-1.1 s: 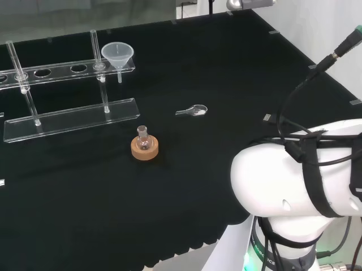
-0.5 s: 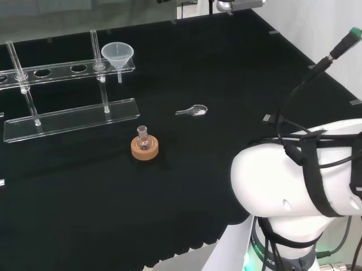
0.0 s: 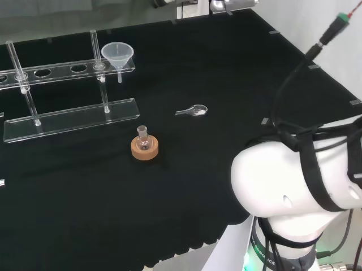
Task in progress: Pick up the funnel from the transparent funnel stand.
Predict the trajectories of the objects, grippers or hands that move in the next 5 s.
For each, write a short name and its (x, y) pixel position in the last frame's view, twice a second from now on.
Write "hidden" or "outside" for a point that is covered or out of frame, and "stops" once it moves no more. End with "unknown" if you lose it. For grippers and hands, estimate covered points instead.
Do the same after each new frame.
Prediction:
robot's hand: outside outside outside (127, 5) (121, 14) (115, 23) (110, 29) (105, 36) (105, 42) (104, 45) (104, 51)

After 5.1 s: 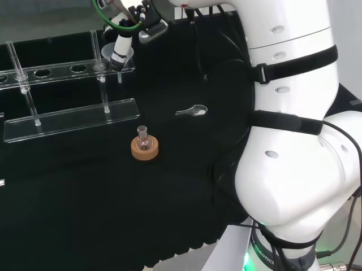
translucent plastic funnel: (118, 56) (118, 56) (118, 56) (118, 58) (118, 59) (118, 57) (118, 54) (117, 50) (115, 41) (111, 29) (109, 20)
robot's hand: (104, 52) (107, 55) (111, 59) (115, 57) (118, 60) (121, 58) (122, 57) (121, 52) (120, 44) (115, 30) (112, 24)

